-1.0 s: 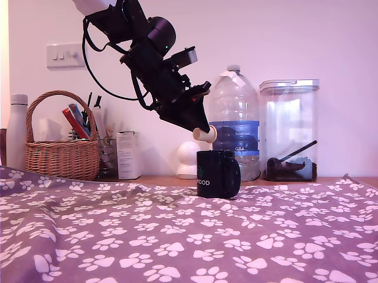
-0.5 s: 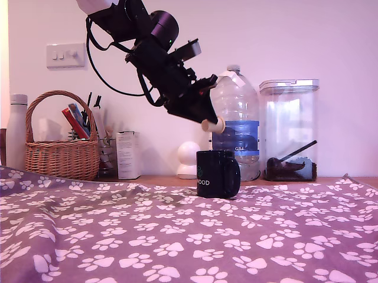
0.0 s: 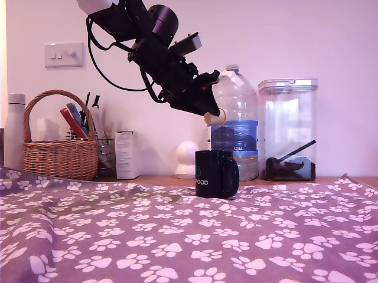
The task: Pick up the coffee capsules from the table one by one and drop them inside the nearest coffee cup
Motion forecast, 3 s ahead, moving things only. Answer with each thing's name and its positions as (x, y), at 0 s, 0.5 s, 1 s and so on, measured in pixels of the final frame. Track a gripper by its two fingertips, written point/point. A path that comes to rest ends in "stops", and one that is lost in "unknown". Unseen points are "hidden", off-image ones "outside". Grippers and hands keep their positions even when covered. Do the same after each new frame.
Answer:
cream coffee capsule: (216, 117) (214, 129) (212, 137) (210, 141) hidden hidden hidden
black robot gripper: (218, 116)/(220, 113) (217, 128)/(219, 125) (214, 137)/(217, 133) (210, 140)/(216, 138) (202, 138)/(217, 137) (208, 128)/(212, 126) (176, 93)/(180, 91)

